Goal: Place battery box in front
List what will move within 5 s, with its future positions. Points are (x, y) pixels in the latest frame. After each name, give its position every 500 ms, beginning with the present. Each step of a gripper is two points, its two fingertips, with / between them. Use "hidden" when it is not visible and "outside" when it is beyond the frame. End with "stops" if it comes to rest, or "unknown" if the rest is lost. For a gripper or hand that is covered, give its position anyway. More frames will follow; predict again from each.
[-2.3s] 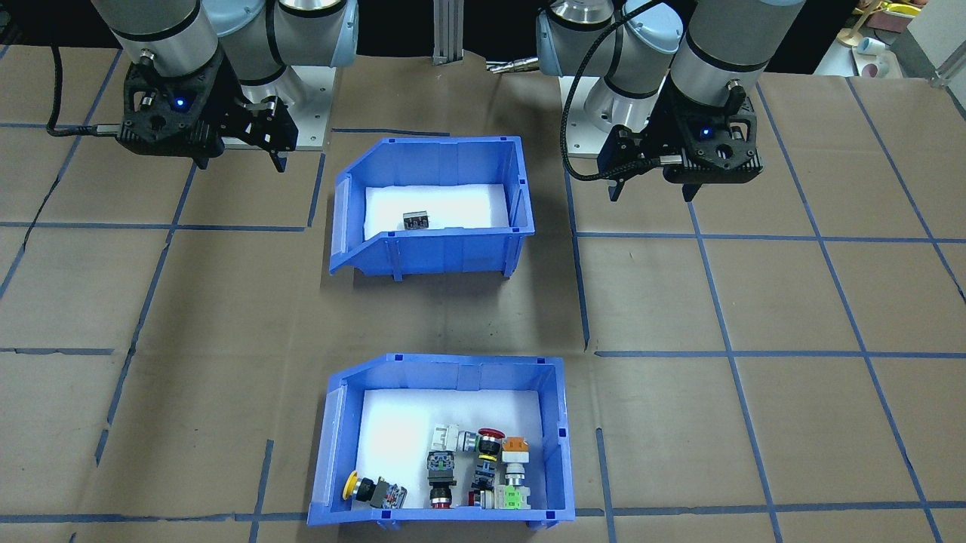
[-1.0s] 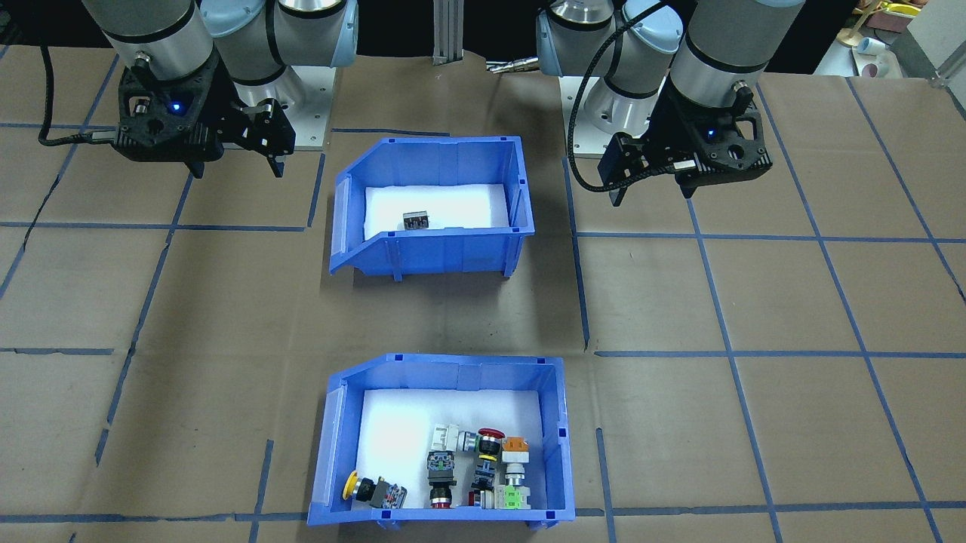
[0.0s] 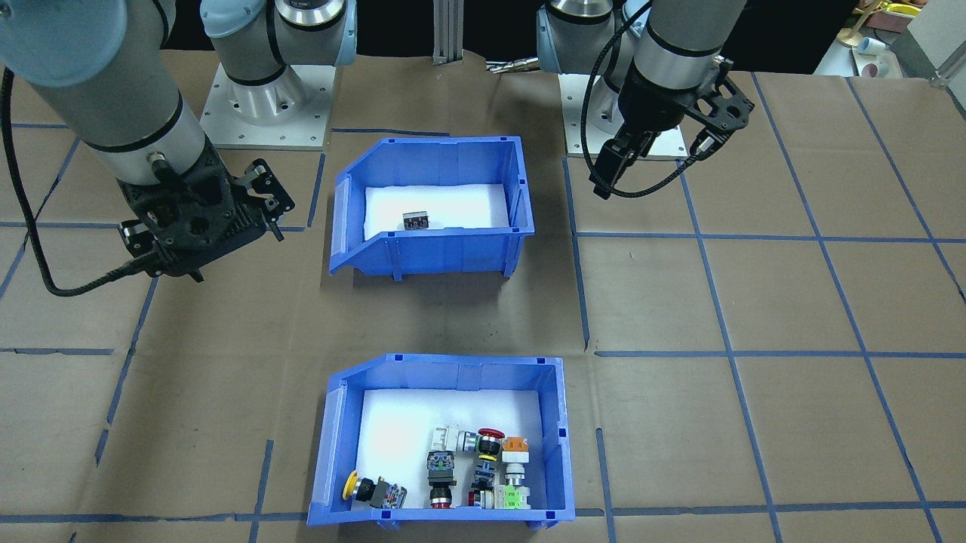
blue bin with black batteries: (433, 207) (433, 207) (433, 207) (433, 207) (433, 207) (433, 207) (433, 207) (441, 210) (467, 220) (492, 231) (506, 259)
blue bin with colourful push buttons: (442, 440) (442, 440) (442, 440) (442, 440) (442, 440) (442, 438) (442, 429) (424, 426) (364, 431) (305, 437) (241, 432)
robot's left gripper: (636, 155)/(602, 194) (563, 120)/(548, 162) (501, 120)/(500, 157) (476, 123)/(481, 159) (464, 123)/(469, 160) (455, 131)/(457, 168) (450, 148)/(451, 171) (445, 161)/(445, 161) (438, 158)/(438, 158) (467, 173)/(467, 173) (522, 201)/(522, 201)
robot's right gripper: (278, 237)/(203, 276) (349, 267)/(297, 324) (423, 279)/(394, 340) (472, 296)/(455, 356) (484, 311)/(479, 370) (478, 324)/(475, 370) (471, 351)/(471, 356) (467, 362)/(467, 364) (442, 370)/(442, 372) (364, 366)/(364, 367) (293, 366)/(293, 368)

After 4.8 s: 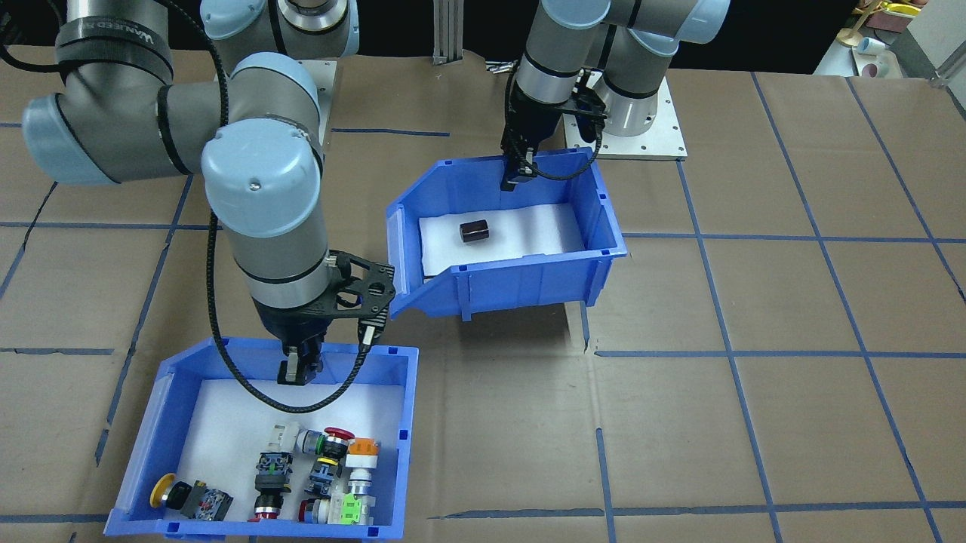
blue bin with black batteries: (507, 237) (505, 292) (503, 347) (481, 376) (458, 405) (451, 418) stops
blue bin with colourful push buttons: (270, 440) (199, 420) (128, 399) (141, 354) (157, 308) (169, 285) (179, 276) (206, 261) (236, 245) (272, 232) (313, 222)
robot's left gripper: (503, 187)/(503, 187) (525, 231)/(525, 231) (506, 286)/(506, 286) (475, 316)/(475, 316) (464, 341)/(465, 355) (467, 324)/(469, 379) (493, 297)/(490, 351) (594, 239)/(547, 273) (674, 186)/(602, 188) (698, 160)/(624, 156) (702, 149)/(627, 145)
robot's right gripper: (321, 366)/(321, 367) (236, 364)/(236, 366) (162, 328)/(162, 330) (157, 277)/(156, 279) (169, 242)/(169, 244) (192, 221)/(191, 223) (196, 216)/(196, 218) (216, 193)/(216, 195) (252, 185)/(251, 187) (298, 177)/(298, 178) (338, 166)/(338, 168)

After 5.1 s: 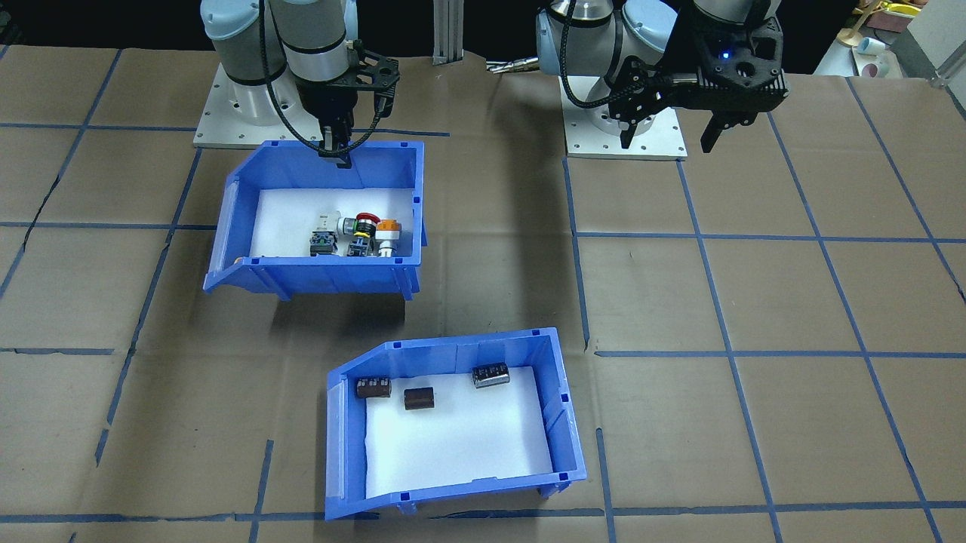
blue bin with colourful push buttons: (320, 220) (358, 225) (396, 231) stops
robot's right gripper: (345, 165)/(345, 166) (396, 172)/(396, 173) (422, 157)/(418, 194) (425, 155)/(418, 194) (415, 144)/(403, 183) (373, 155)/(346, 196) (327, 163)/(282, 203) (292, 175)/(228, 206) (286, 180)/(210, 196) (281, 196)/(205, 198) (275, 194)/(202, 187)

